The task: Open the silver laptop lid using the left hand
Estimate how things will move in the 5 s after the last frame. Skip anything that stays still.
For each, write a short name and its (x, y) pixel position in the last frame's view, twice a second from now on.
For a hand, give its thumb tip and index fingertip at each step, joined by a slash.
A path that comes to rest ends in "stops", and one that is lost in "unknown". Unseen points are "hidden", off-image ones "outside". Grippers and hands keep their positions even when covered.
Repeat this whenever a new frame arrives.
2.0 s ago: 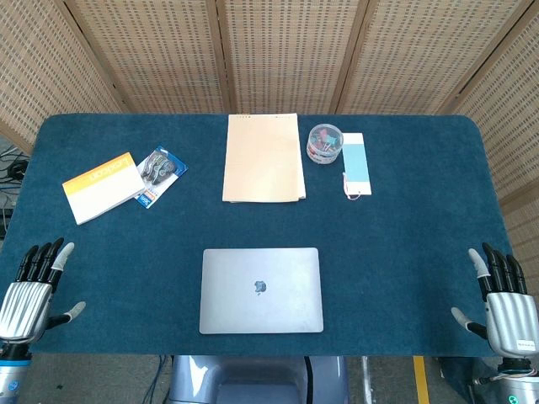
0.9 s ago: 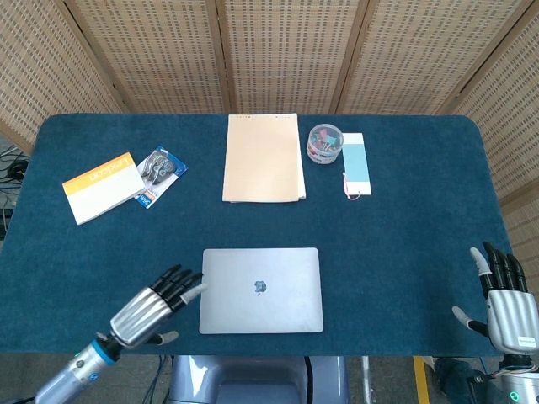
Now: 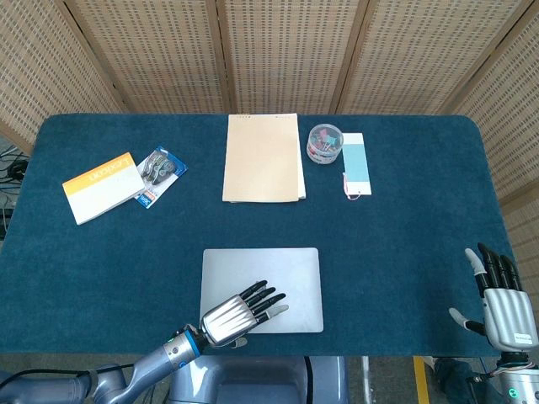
silver laptop: (261, 290) (261, 290) (261, 290) (263, 286) (265, 278) (265, 263) (263, 237) (262, 227) stops
left robot hand: (246, 341)/(287, 306) (254, 338)/(295, 304) (259, 337)/(300, 301) (261, 332)/(299, 300) (264, 323)/(300, 295) (263, 306)/(297, 278) (256, 275)/(286, 239) (254, 258)/(284, 217) (256, 247)/(287, 206) (256, 240)/(285, 198) (257, 238)/(285, 197)
right robot hand: (451, 310)/(467, 250) (453, 309)/(471, 248) (454, 309)/(472, 248) (454, 309)/(472, 248) (454, 309)/(472, 248) (452, 310)/(470, 249) (448, 310)/(462, 250) (434, 310)/(440, 250) (390, 294)/(375, 259) (360, 282)/(336, 261) (345, 278)/(322, 260)

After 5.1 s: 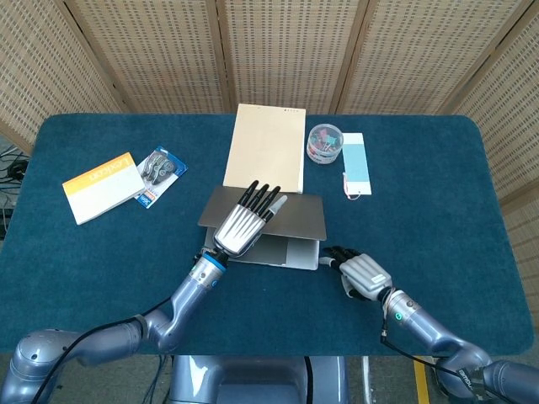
silver laptop: (262, 226) (262, 226) (262, 226) (262, 225) (262, 224) (262, 220) (264, 213) (264, 208) (265, 205) stops
left robot hand: (257, 237)/(286, 197) (256, 236)/(284, 195) (255, 232)/(284, 192) (253, 229)/(282, 188) (253, 215)/(278, 174) (248, 195)/(270, 152) (237, 167)/(255, 124) (226, 154)/(241, 112) (228, 147)/(241, 105) stops
right robot hand: (343, 277)/(320, 260) (334, 279)/(312, 264) (327, 283)/(306, 269) (321, 284)/(302, 272) (319, 284)/(301, 272) (319, 284)/(300, 272) (317, 283)/(299, 272) (315, 283)/(297, 271) (315, 282)/(296, 270) (318, 281)/(298, 270) (320, 283)/(300, 271)

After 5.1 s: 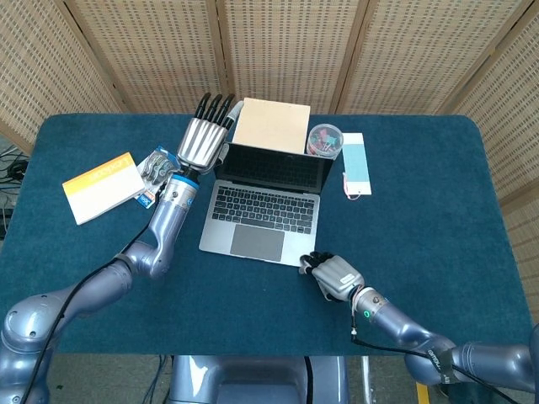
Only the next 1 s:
left robot hand: (228, 145)/(243, 103) (196, 160)/(211, 103) (113, 214)/(99, 147)
right robot hand: (320, 283)/(300, 271) (338, 263)/(312, 242) (427, 262)/(424, 222)

